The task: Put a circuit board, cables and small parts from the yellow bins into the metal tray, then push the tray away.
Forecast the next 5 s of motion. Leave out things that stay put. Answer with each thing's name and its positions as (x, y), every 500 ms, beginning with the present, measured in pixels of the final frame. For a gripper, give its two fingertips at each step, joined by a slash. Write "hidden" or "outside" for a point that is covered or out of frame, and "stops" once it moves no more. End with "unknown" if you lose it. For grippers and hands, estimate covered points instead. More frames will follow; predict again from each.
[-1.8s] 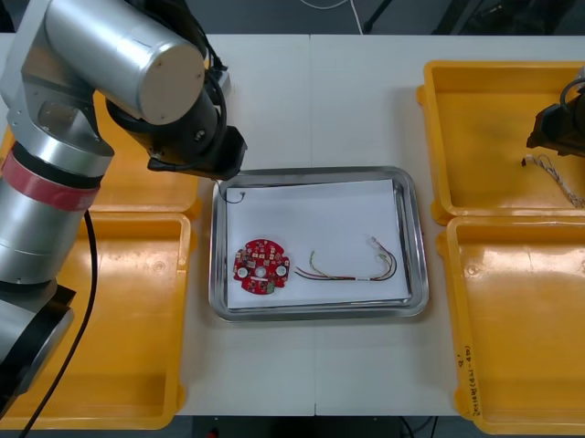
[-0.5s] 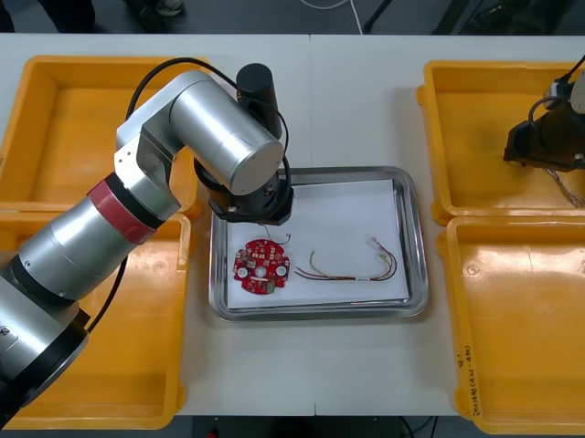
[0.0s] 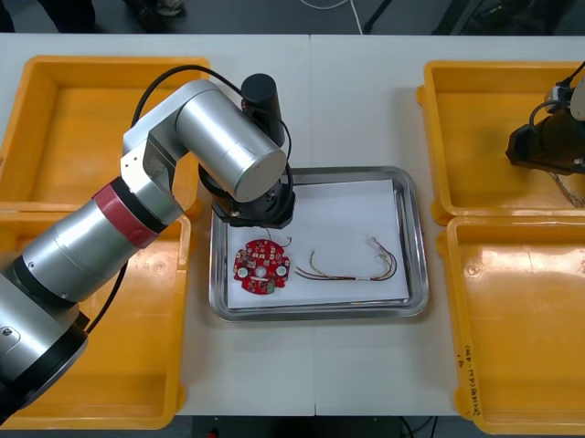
twisted white cable bundle: (557, 179) (554, 179) (545, 176) (536, 174) (531, 172) stops
robot's left gripper: (266, 218)/(260, 217) (277, 219)/(249, 216) (262, 206)/(233, 205) (216, 179)/(185, 180) (182, 163)/(149, 164) (172, 147)/(141, 149) (167, 140)/(138, 140) (160, 134)/(133, 132) (155, 128)/(129, 122) (162, 135)/(137, 131) (171, 144)/(149, 139)
robot's right gripper: (516, 162)/(528, 165) (519, 163)/(521, 163) (504, 160)/(505, 160) (496, 161)/(497, 162) (492, 156)/(493, 157) (485, 158)/(501, 160) (484, 159)/(512, 163) (511, 138)/(541, 137) (538, 154)/(565, 148) (525, 162)/(550, 151) (517, 172)/(541, 160)

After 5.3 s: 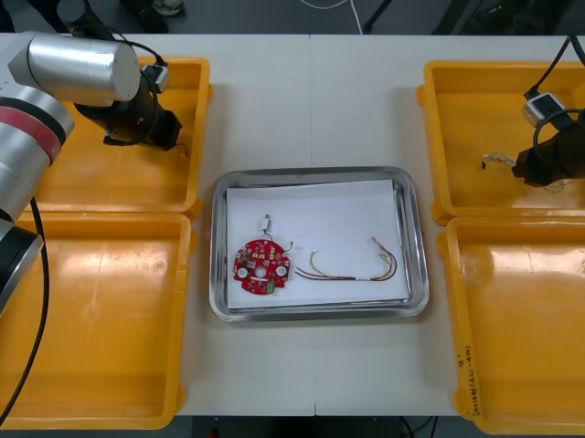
small silver motor with wires: (170, 140) (163, 140) (149, 136) (135, 130) (155, 140) (201, 164) (248, 189) (261, 204) (261, 212) stops
twisted white cable bundle: (530, 172) (530, 172) (530, 172) (530, 171) (534, 164) (546, 148) (558, 131) (529, 130) (485, 156) (449, 171) (416, 183)
robot's left gripper: (164, 142)/(159, 141) (163, 147)/(157, 146) (140, 133)/(134, 132) (130, 133)/(123, 132) (145, 126)/(138, 125) (207, 154)/(199, 154) (240, 192)/(233, 192) (252, 203)/(245, 203) (253, 208)/(247, 207) (265, 209)/(237, 207) (263, 202)/(234, 199)
robot's right gripper: (516, 172)/(540, 161) (516, 178)/(540, 169) (516, 178)/(539, 170) (522, 172)/(522, 172) (533, 177)/(534, 177) (565, 167)/(565, 167) (579, 141)/(580, 141) (536, 131)/(536, 131) (484, 157)/(484, 157) (465, 171)/(465, 170) (434, 184)/(435, 183)

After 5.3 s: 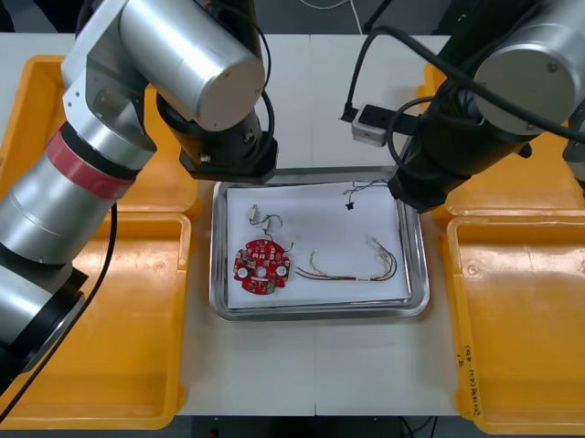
twisted white cable bundle: (396, 190) (363, 203) (353, 213) (355, 220) stops
robot's left gripper: (257, 178)/(225, 176) (238, 140)/(204, 141) (171, 110)/(136, 115) (110, 122)/(74, 121) (92, 189)/(57, 189) (61, 248)/(24, 248) (46, 253)/(9, 253) stops
robot's right gripper: (397, 189)/(397, 188) (356, 206)/(356, 205) (351, 216)/(351, 216) (353, 217)/(353, 217) (347, 229)/(359, 206) (362, 236)/(374, 212) (387, 187)/(405, 165) (429, 161)/(452, 142) (442, 162)/(466, 144) (392, 201)/(410, 174) (348, 260)/(361, 230)

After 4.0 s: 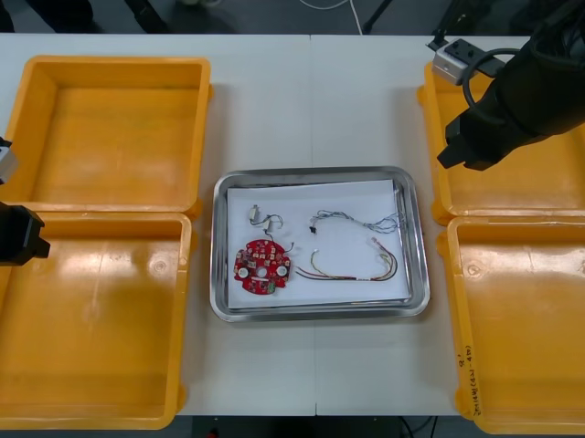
small silver motor with wires: (269, 229) (269, 229) (269, 229) (269, 229) (269, 229) (269, 229) (271, 226) (279, 212) (273, 198) (280, 189) (284, 170)
small silver motor with wires: (259, 216) (259, 216) (259, 216) (259, 216) (259, 216) (259, 216) (261, 213) (267, 196) (260, 183) (267, 173) (272, 155)
twisted white cable bundle: (356, 222) (356, 222) (356, 222) (356, 222) (356, 222) (356, 222) (357, 220) (360, 211) (352, 194) (358, 185) (361, 166)
metal tray with white liner: (317, 244) (317, 244) (317, 244) (317, 244) (317, 244) (317, 244) (318, 241) (319, 227) (312, 211) (319, 200) (323, 180)
red circuit board: (261, 266) (261, 266) (261, 266) (261, 266) (261, 266) (261, 266) (262, 263) (262, 246) (257, 231) (264, 222) (269, 201)
red, black and yellow cable: (353, 268) hidden hidden hidden (353, 268) (353, 268) (353, 266) (352, 255) (345, 239) (352, 229) (354, 209)
robot's right gripper: (442, 162)/(466, 144) (392, 201)/(410, 174) (348, 260)/(361, 230) (320, 306)/(326, 274) (316, 335)/(318, 302) (314, 331)/(317, 300) (316, 314)/(317, 306) (309, 299)/(310, 291) (305, 277)/(305, 270) (313, 271)/(314, 263) (315, 246)/(316, 239)

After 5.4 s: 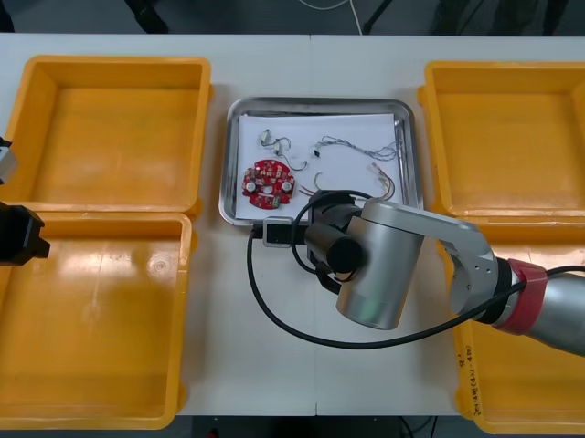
small silver motor with wires: (282, 153) (281, 134) (283, 116) (285, 99) (287, 83) stops
small silver motor with wires: (270, 140) (270, 120) (272, 103) (275, 87) (277, 71) stops
twisted white cable bundle: (357, 149) (356, 129) (356, 113) (357, 98) (357, 82) (357, 79) (357, 79) hidden (357, 79) stops
metal tray with white liner: (321, 162) (319, 141) (320, 124) (322, 108) (323, 92) stops
red circuit board: (269, 184) (268, 162) (270, 144) (272, 127) (274, 109) stops
red, black and yellow cable: (352, 189) (350, 168) (350, 151) (351, 134) (353, 117) (353, 114) (353, 114) hidden hidden (353, 114) (353, 114)
robot's right gripper: (317, 225)/(317, 218) (313, 203)/(314, 196) (325, 177)/(325, 171) (320, 153)/(320, 148) (317, 141)/(318, 136) (317, 150)/(319, 124) (319, 152)/(323, 124) (322, 159)/(328, 128) (355, 172)/(377, 140) (463, 190)/(498, 176) (546, 195)/(582, 198)

